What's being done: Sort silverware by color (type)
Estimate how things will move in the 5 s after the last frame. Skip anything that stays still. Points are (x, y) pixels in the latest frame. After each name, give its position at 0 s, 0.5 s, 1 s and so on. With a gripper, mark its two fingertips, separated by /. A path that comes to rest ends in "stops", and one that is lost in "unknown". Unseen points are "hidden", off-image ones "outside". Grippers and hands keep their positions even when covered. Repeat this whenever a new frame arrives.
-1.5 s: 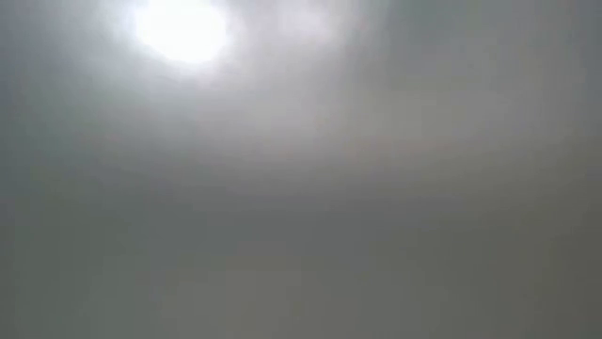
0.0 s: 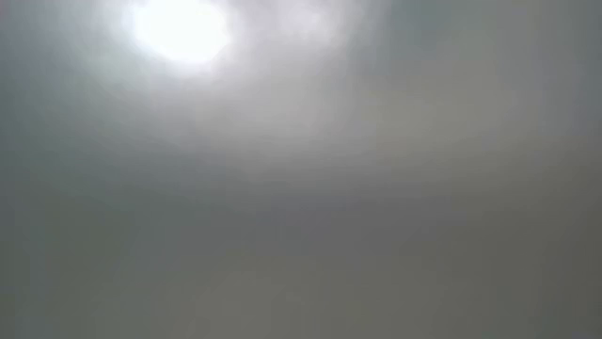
robot's left gripper: outside (26, 15)/outside (180, 61)/(187, 59) (201, 92)/(208, 93) (204, 98)/(211, 100) (203, 98)/(211, 100) (204, 98)/(211, 100) (204, 98)/(211, 100) (204, 98)/(211, 100) (205, 96)/(212, 98) (281, 52)/(287, 50)
robot's right gripper: (351, 105)/(356, 104) (376, 129)/(380, 128) (419, 155)/(421, 153) (447, 169)/(447, 168) (463, 208)/(459, 207) (446, 206)/(443, 205) (440, 213)/(437, 212) (439, 219)/(437, 218) (443, 218)/(443, 218) (438, 190)/(437, 190) (391, 120)/(391, 121)

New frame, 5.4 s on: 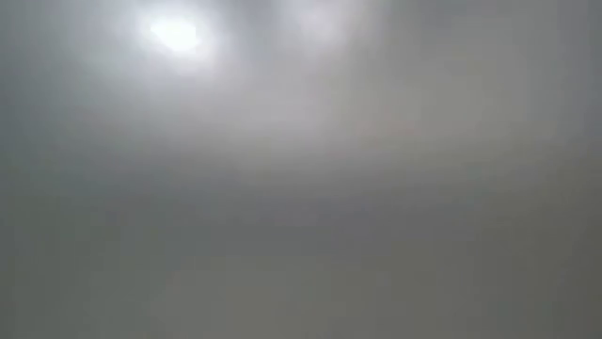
robot's left gripper: (303, 28)/(309, 24) (292, 28)/(299, 23) (284, 29)/(291, 25) (290, 18)/(297, 14) (292, 19)/(293, 18) (288, 37)/(288, 37) (303, 18)/(303, 18) outside outside outside outside
robot's right gripper: (355, 83)/(355, 83) (311, 84)/(312, 83) (307, 79)/(308, 78) (300, 66)/(301, 66) (301, 61)/(302, 60) (304, 53)/(310, 50) (359, 48)/(365, 49) (384, 73)/(390, 75) (383, 79)/(388, 83) (389, 86)/(394, 89) (396, 97)/(401, 99)

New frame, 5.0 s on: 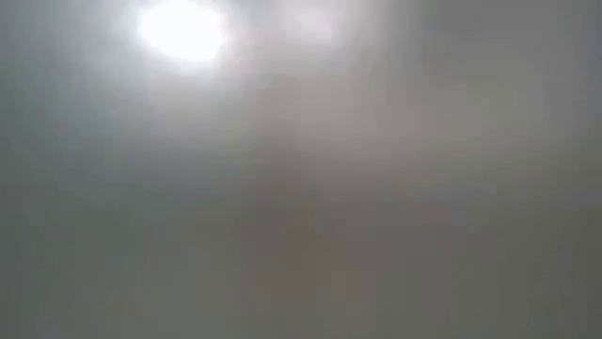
blurry brown utensil: (296, 207) (441, 228) (413, 266) (357, 306) stops
robot's left gripper: outside outside outside outside (299, 16)/(299, 16) (288, 91)/(288, 91) (355, 116)/(355, 116) (304, 131)/(304, 131) (250, 90)/(250, 90) (248, 52)/(247, 46) (264, 26)/(262, 12)
robot's right gripper: (396, 97)/(401, 99) (396, 97)/(401, 99) (396, 97)/(401, 99) (400, 99)/(405, 101) (472, 154)/(476, 153) (522, 190)/(524, 188) (530, 193)/(533, 191) (534, 198)/(537, 195) (520, 200)/(524, 199) (526, 206)/(530, 205) (539, 225)/(541, 223)

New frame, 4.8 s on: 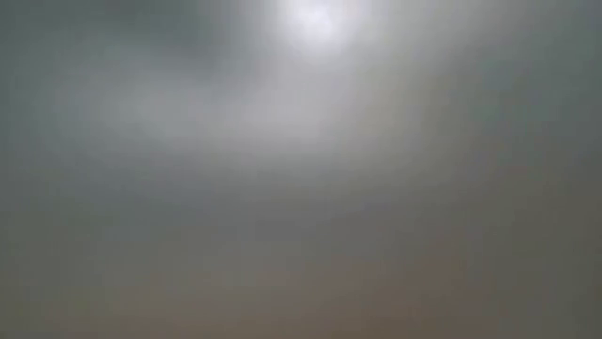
robot's left gripper: (259, 32)/(257, 19) (265, 21)/(263, 8) (264, 17)/(262, 4) (285, 5)/outside (294, 61)/(299, 54) (289, 53)/(296, 47) (285, 52)/(286, 51) (282, 45)/(283, 44) outside outside outside
robot's right gripper: (542, 225)/(544, 222) (530, 220)/(532, 219) (477, 177)/(479, 177) (336, 55)/(339, 59) (292, 47)/(295, 50) (270, 22)/(274, 25) (275, 20)/(279, 23) (302, 28)/(310, 36) (374, 47)/(380, 53) (405, 68)/(412, 72) (429, 91)/(436, 92)

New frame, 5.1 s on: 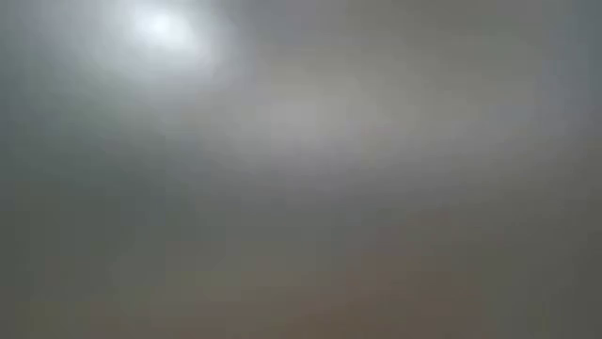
blurry brown utensil: (357, 306) (381, 298) (386, 297) stops
robot's left gripper: outside outside outside outside outside outside (268, 71)/(276, 71) (347, 81)/(356, 74) (335, 79)/(344, 72) (327, 80)/(336, 74) (331, 77)/(334, 76)
robot's right gripper: (434, 96)/(441, 97) (473, 139)/(478, 135) (513, 203)/(518, 198) (515, 222)/(519, 218) (524, 239)/(526, 236) (514, 233)/(515, 232) (389, 125)/(391, 128) (358, 66)/(359, 70) (331, 73)/(333, 76) (317, 64)/(319, 66) (319, 64)/(321, 66)

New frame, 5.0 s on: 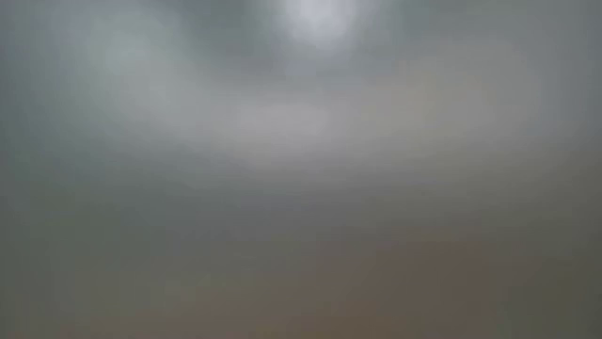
blurry brown utensil: (386, 297) (386, 297) (386, 297) (386, 297) (386, 297) (386, 297) (393, 293) (404, 287) stops
robot's left gripper: (331, 77)/(334, 76) (351, 50)/(352, 48) outside outside (260, 10)/outside outside outside outside outside outside outside
robot's right gripper: (319, 64)/(321, 66) (373, 60)/(379, 70) (425, 95)/(430, 100) (442, 129)/(447, 131) (449, 139)/(454, 140) (447, 139)/(453, 138) (448, 139)/(452, 138) (440, 156)/(452, 155) (427, 206)/(443, 205) (420, 219)/(433, 218) (427, 221)/(428, 221)

